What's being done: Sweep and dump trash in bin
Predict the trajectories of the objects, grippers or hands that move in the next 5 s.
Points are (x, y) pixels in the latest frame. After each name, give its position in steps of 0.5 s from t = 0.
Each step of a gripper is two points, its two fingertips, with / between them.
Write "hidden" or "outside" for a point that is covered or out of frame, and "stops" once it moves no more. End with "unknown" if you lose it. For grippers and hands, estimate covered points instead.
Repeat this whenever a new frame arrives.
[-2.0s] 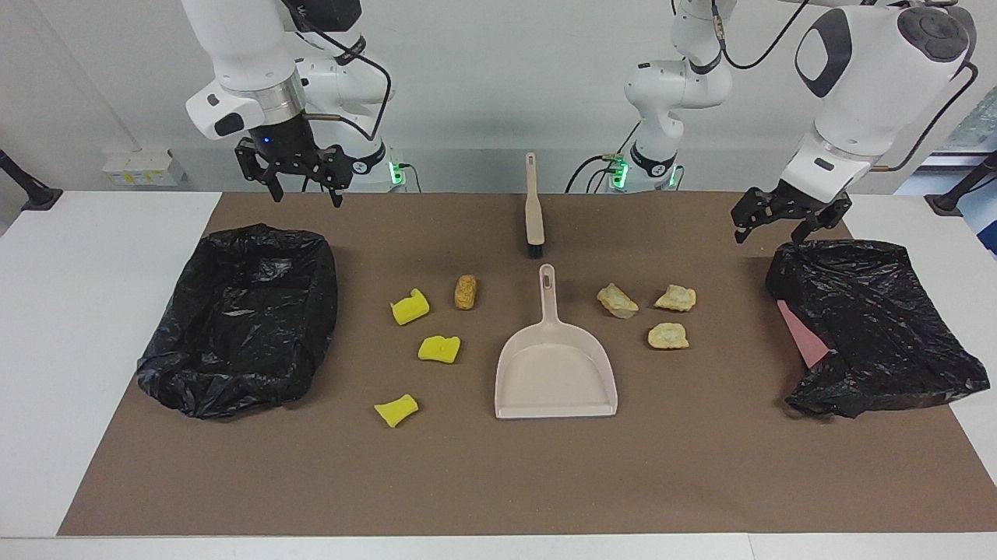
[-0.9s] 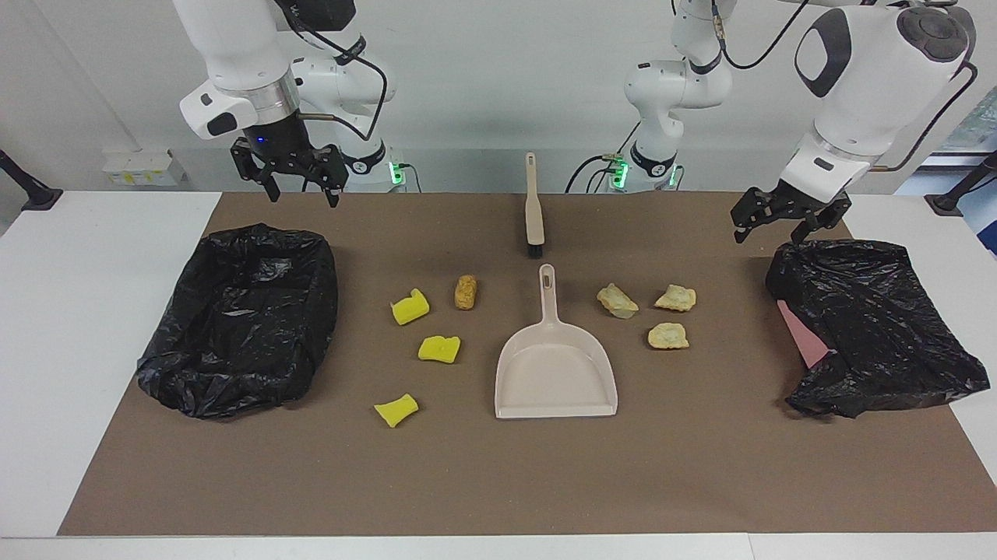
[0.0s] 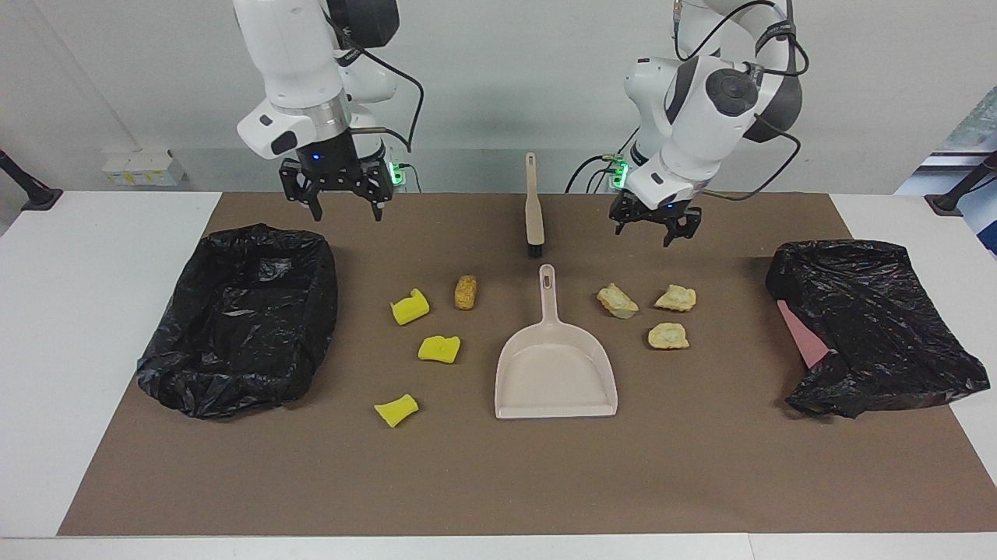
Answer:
beige dustpan: (555, 361) (555, 361) (555, 361) (555, 361) (555, 361) (557, 362) (549, 364) (540, 347) (543, 327) stops
beige hand brush with black bristles: (533, 210) (533, 210) (533, 210) hidden hidden hidden (608, 249) (662, 265) (706, 276) (691, 286) (636, 298)
pale beige lump: (617, 300) (617, 300) (617, 300) (617, 300) (617, 300) (617, 300) (624, 306) (633, 315) (634, 314) (624, 317) (592, 318)
pale beige lump: (675, 297) (675, 297) (675, 297) (675, 297) (675, 297) (675, 297) (675, 297) (675, 297) (675, 297) (658, 300) (617, 298)
pale beige lump: (668, 336) (668, 336) (668, 336) (668, 336) (668, 336) (668, 336) (668, 336) (668, 336) (668, 336) (663, 337) (621, 342)
robot's left gripper: (620, 232)/(664, 243) (553, 214)/(590, 225) (514, 185)/(548, 195) (516, 186)/(538, 192) (529, 196)/(538, 197) (554, 208)/(564, 209) (593, 219)/(603, 220) (644, 238)/(655, 237) (697, 252)/(707, 250) (674, 263)/(684, 261) (621, 281)/(631, 279)
robot's right gripper: (321, 218)/(376, 218) (408, 241)/(459, 240) (486, 269)/(532, 266) (524, 290)/(567, 287) (529, 299)/(560, 297) (537, 299)/(550, 298) (518, 298)/(532, 295) (476, 300)/(486, 290) (469, 309)/(473, 297) (481, 315)/(482, 303) (483, 313)/(483, 302)

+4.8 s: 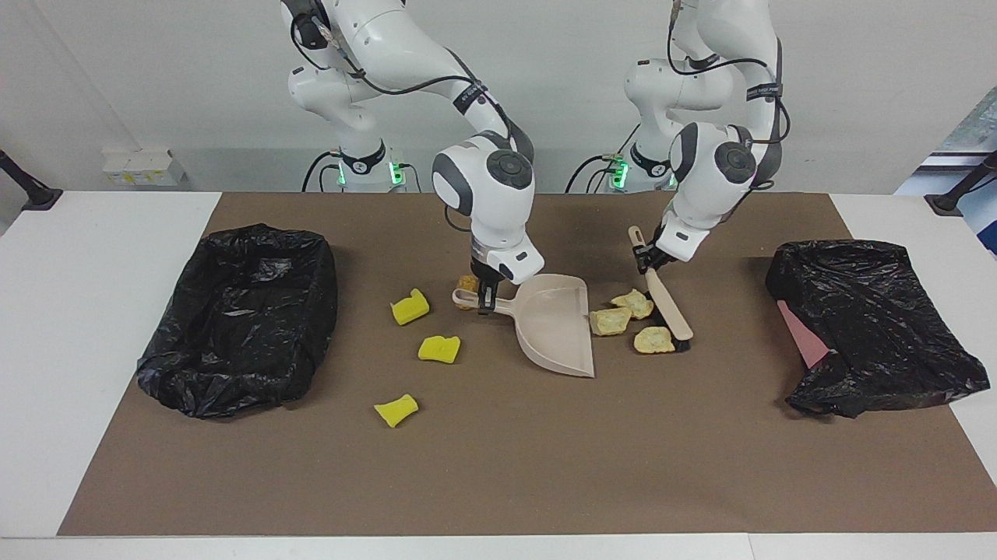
beige dustpan: (545, 320) (545, 320) (545, 320) (542, 323) (498, 325) (418, 324) (306, 316) (223, 313) (190, 316) (184, 306) (203, 305)
beige hand brush with black bristles: (662, 294) (595, 305) (586, 312) (630, 305) (620, 278) (589, 257) (569, 249) (564, 243) stops
pale beige lump: (609, 320) (565, 314) (556, 313) (552, 316) (504, 316) (426, 313) (316, 303) (234, 299) (229, 308) (252, 312) hidden
pale beige lump: (632, 303) (591, 290) (583, 295) (572, 297) (534, 295) (464, 292) (358, 285) (281, 290) (270, 309) (282, 313) (283, 311)
pale beige lump: (654, 339) (569, 347) (552, 348) (549, 350) (505, 352) (418, 352) (291, 343) (201, 336) (204, 347) (236, 350) hidden
robot's left gripper: (641, 273)/(651, 271) (577, 280)/(588, 279) (568, 284)/(579, 284) (612, 279)/(622, 278) (616, 254)/(625, 253) (569, 232)/(580, 232) (550, 226)/(562, 224) (565, 250)/(601, 243) (619, 289)/(660, 286) (700, 271)/(746, 274) (747, 237)/(800, 238)
robot's right gripper: (483, 313)/(483, 302) (483, 313)/(483, 302) (483, 313)/(483, 302) (476, 320)/(476, 309) (429, 326)/(429, 314) (344, 318)/(348, 305) (215, 289)/(226, 276) (114, 264)/(129, 252) (102, 262)/(117, 251) (99, 245)/(112, 233) (93, 225)/(108, 214)

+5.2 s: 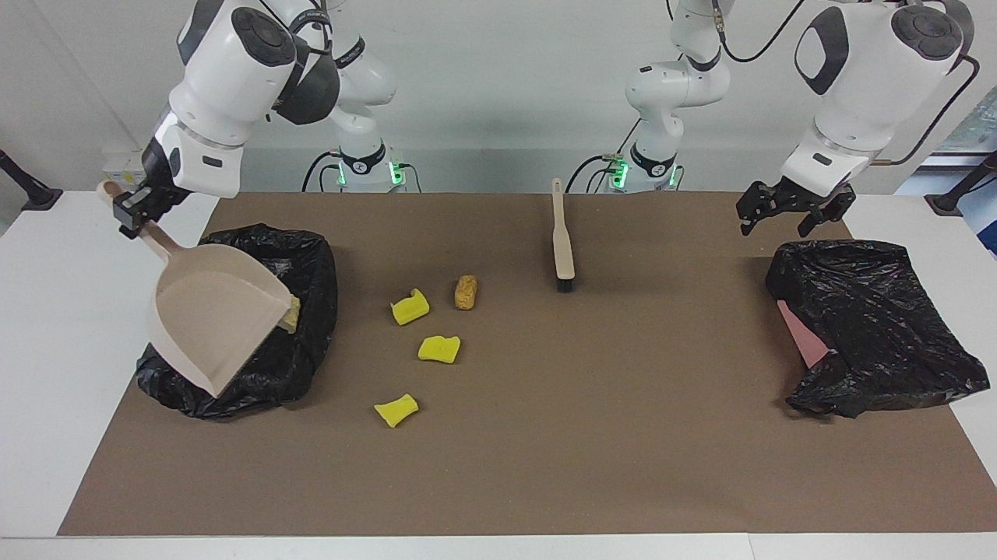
beige dustpan: (215, 308) (351, 355) (458, 385) (543, 392) (571, 387) (574, 385) (573, 384) (573, 384) (573, 384) (574, 385) (580, 389)
robot's left gripper: (748, 232)/(801, 233) (749, 226)/(801, 227) (747, 220)/(798, 222) (744, 218)/(795, 220) (742, 218)/(794, 220) (736, 224)/(787, 226) (710, 262)/(761, 267) (640, 294)/(689, 301) (577, 315)/(623, 320) (554, 318)/(594, 321) (568, 324)/(583, 325)
robot's right gripper: (122, 231)/(138, 222) (278, 277)/(294, 272) (432, 307)/(448, 307) (544, 316)/(559, 318) (567, 317)/(582, 317) (562, 312)/(591, 313) (547, 263)/(591, 263) (552, 205)/(592, 205) (538, 201)/(574, 200) (546, 201)/(571, 200) (553, 194)/(563, 195)

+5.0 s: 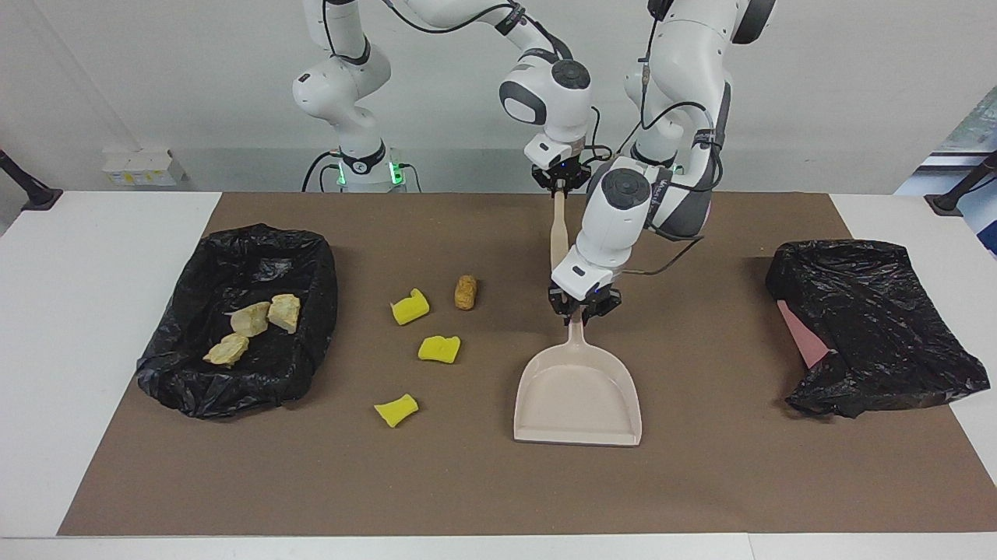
beige dustpan: (578, 387) (603, 396) (604, 375) (568, 329) (542, 299) (538, 292) (536, 290) (535, 303) (533, 308) stops
beige hand brush with black bristles: (559, 235) (506, 229) (428, 245) (385, 271) (407, 281) (459, 274) (499, 272) (473, 310) (389, 377) (370, 396) (427, 360)
brown cork-like piece: (466, 291) (466, 291) (466, 291) (466, 291) (475, 285) (499, 269) (518, 261) (513, 273) (506, 278) stops
yellow sponge piece: (410, 306) (410, 306) (410, 306) (410, 306) (429, 303) (483, 292) (525, 287) (524, 301) (521, 306) stops
yellow sponge piece: (396, 411) (396, 411) (396, 411) (396, 411) (396, 411) (396, 411) (396, 411) (396, 411) (396, 411) (397, 411) (453, 378)
robot's left gripper: (567, 323)/(581, 324) (598, 331)/(613, 332) (624, 306)/(639, 312) (617, 275)/(628, 284) (591, 252)/(598, 262) (593, 251)/(598, 262) (590, 260)/(595, 271) (591, 269)/(598, 280) (586, 273)/(593, 284) (586, 265)/(593, 276) (577, 267)/(584, 277)
robot's right gripper: (554, 196)/(564, 196) (513, 187)/(523, 188) (444, 197)/(454, 200) (397, 223)/(407, 226) (415, 243)/(425, 246) (449, 234)/(460, 235) (487, 221)/(497, 220) (454, 261)/(466, 261) (362, 319)/(375, 318) (350, 336)/(362, 335) (401, 309)/(412, 306)

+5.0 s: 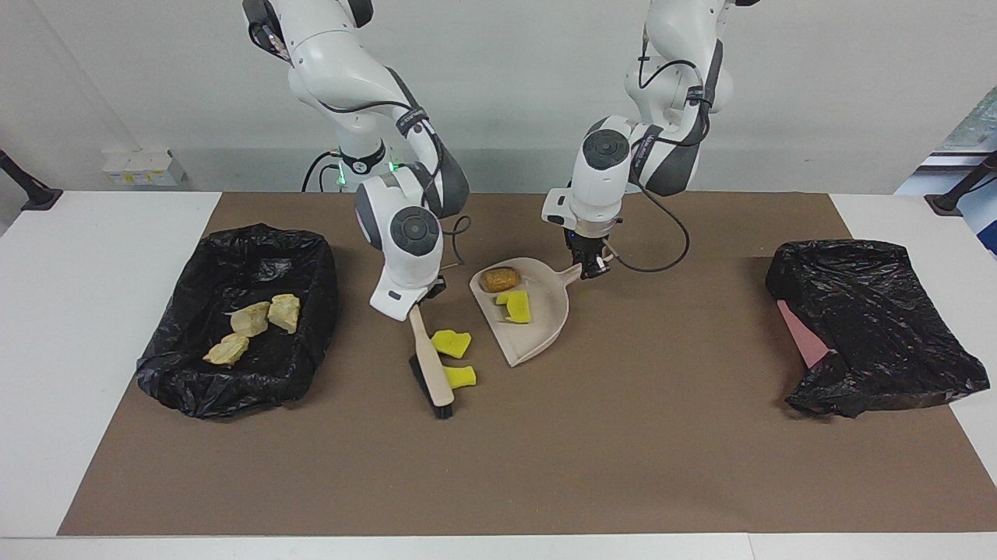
beige dustpan: (525, 308) (522, 313) (536, 327) (568, 333) (614, 334) (676, 324) (753, 310) (831, 299) (886, 296) (920, 296) (948, 279)
beige hand brush with black bristles: (430, 358) (494, 317) (502, 307) (503, 270) (522, 242) (528, 236) stops
brown cork-like piece: (498, 278) (497, 283) (511, 295) (541, 301) (584, 298) (642, 287) (715, 274) (788, 266) (831, 271) (841, 281) (847, 287)
yellow sponge piece: (514, 305) (525, 294) (541, 306) (574, 314) (620, 313) (681, 305) (756, 292) (833, 280) (878, 280) (889, 286) (890, 288)
yellow sponge piece: (450, 342) (520, 325) (539, 331) (570, 340) (616, 341) (677, 333) (753, 320) (830, 308) (871, 310) (872, 321) (878, 331)
yellow sponge piece: (456, 376) (544, 322) (561, 333) (594, 344) (641, 346) (704, 340) (783, 329) (862, 316) (905, 316) (909, 328) (909, 342)
robot's left gripper: (577, 268)/(584, 278) (574, 274)/(581, 284) (587, 289)/(595, 300) (621, 301)/(628, 312) (674, 298)/(682, 311) (741, 295)/(750, 308) (820, 283)/(829, 296) (912, 267)/(922, 280) (989, 258)/outside outside outside
robot's right gripper: (403, 308)/(414, 305) (458, 273)/(468, 269) (466, 267)/(477, 264) (483, 226)/(495, 226) (519, 196)/(529, 196) (524, 192)/(535, 192) (524, 194)/(534, 194) (521, 196)/(540, 195) (494, 198)/(532, 198) (438, 205)/(482, 207) (376, 209)/(424, 215)

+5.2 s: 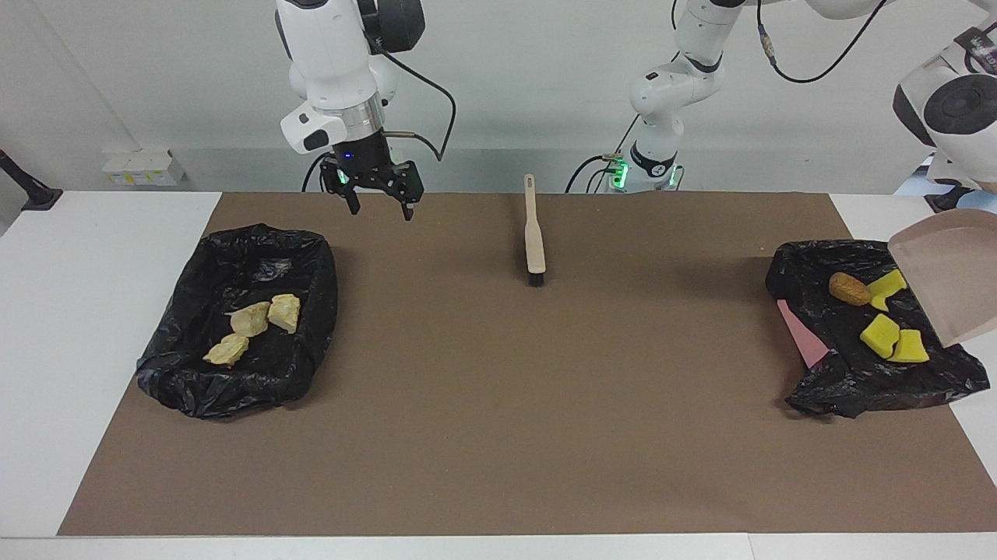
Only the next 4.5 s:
beige dustpan: (957, 271) (869, 283) (767, 302) (702, 310) (643, 321) (590, 343) (540, 365) stops
robot's left gripper: outside (937, 214)/(952, 226) (805, 230)/(823, 237) (718, 232)/(736, 236) (643, 249)/(659, 251) (568, 288)/(583, 290) (528, 307)/(543, 308) (560, 310)/(605, 309) (659, 307)/(707, 309) (724, 273)/(775, 276)
robot's right gripper: (356, 212)/(405, 217) (333, 206)/(385, 212) (313, 195)/(366, 203) (284, 193)/(337, 202) (271, 194)/(325, 202) (267, 194)/(321, 202) (249, 195)/(301, 205) stops

